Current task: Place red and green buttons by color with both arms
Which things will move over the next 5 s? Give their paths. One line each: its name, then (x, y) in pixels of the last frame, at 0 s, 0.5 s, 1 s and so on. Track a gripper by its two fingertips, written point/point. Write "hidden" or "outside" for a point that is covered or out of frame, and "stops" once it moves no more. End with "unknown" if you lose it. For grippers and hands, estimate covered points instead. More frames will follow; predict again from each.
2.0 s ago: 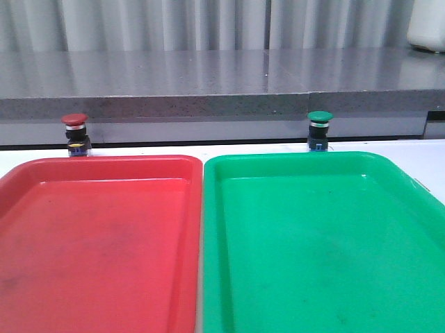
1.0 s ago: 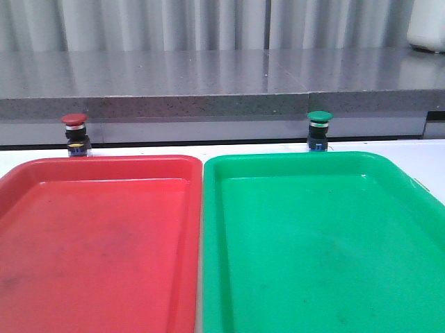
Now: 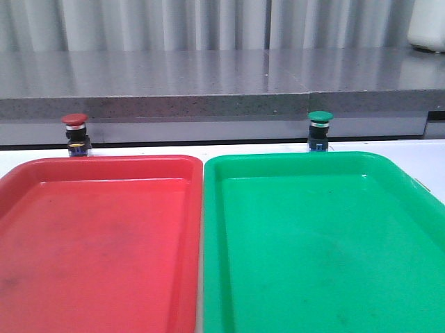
red push button: (77, 136) (77, 136) (77, 136) (77, 136) (77, 136) (77, 136) (74, 130) (57, 98) (62, 178) (59, 219) (59, 219)
left gripper: outside outside outside (0, 53)/(45, 51) (36, 110)/(94, 108) (53, 125)/(94, 123) (61, 125)/(90, 123) (40, 92)/(74, 89) (41, 168)/(82, 165) (34, 211)/(81, 208) (16, 194)/(79, 191)

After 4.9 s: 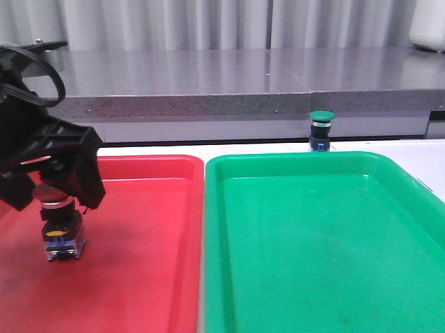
left gripper: (19, 210)/(94, 208) (0, 108)/(0, 104) outside outside outside outside outside outside outside outside outside
right gripper: outside outside outside outside outside outside (344, 89)/(396, 76) (324, 103)/(372, 94) (301, 126)/(346, 120) (300, 133)/(341, 126) (305, 130)/(342, 121)

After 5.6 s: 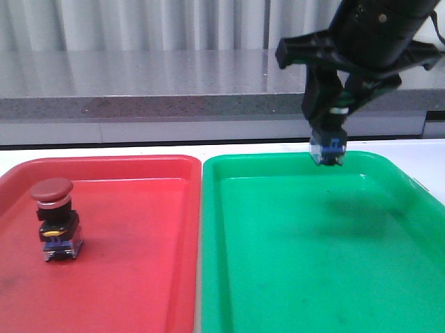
green push button: (331, 129) (339, 198) (339, 207) (343, 207) stops
right gripper: (313, 126)/(343, 115) (321, 195)/(354, 182) (319, 204)/(353, 191) (361, 143)/(396, 128) (420, 49)/(444, 35) outside outside outside outside outside outside

